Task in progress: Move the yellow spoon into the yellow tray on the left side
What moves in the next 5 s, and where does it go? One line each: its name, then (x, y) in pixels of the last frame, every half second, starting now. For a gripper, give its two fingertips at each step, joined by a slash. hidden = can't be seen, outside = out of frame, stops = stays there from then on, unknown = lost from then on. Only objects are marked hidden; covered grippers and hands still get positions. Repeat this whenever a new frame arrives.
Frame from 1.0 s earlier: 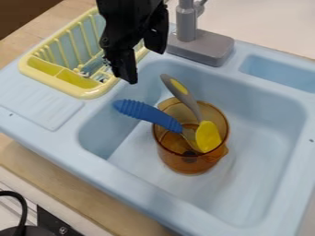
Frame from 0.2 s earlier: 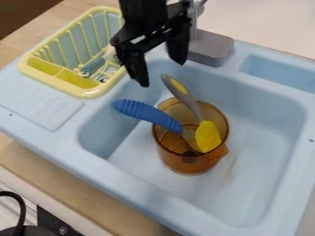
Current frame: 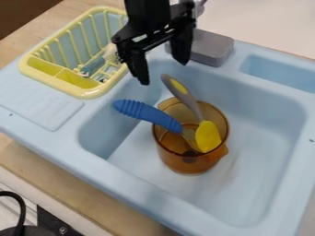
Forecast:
yellow spoon with gray handle: (196, 114) (196, 114) (196, 114) (195, 117) (194, 120) (189, 113) (182, 82) (155, 31) (131, 16) (116, 17) (109, 29)
metal spoon with blue handle: (163, 123) (163, 123) (163, 123) (168, 123) (173, 123) stops
black robot gripper: (145, 84)/(184, 64) (152, 92)/(194, 76) (153, 101)/(195, 87) (157, 100)/(189, 90) (161, 100)/(184, 93) (157, 94)/(177, 86) (145, 67)/(166, 57) (115, 24)/(135, 13) outside outside (87, 13)/(105, 9)

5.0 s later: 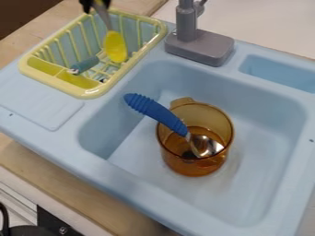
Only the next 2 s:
yellow spoon with gray handle: (109, 29) (120, 32) (124, 36) (121, 39) (117, 43)
black robot gripper: (87, 13)/(105, 9) (102, 17)/(121, 15) (110, 23)/(133, 20) (108, 32)/(138, 25) (107, 40)/(143, 29)

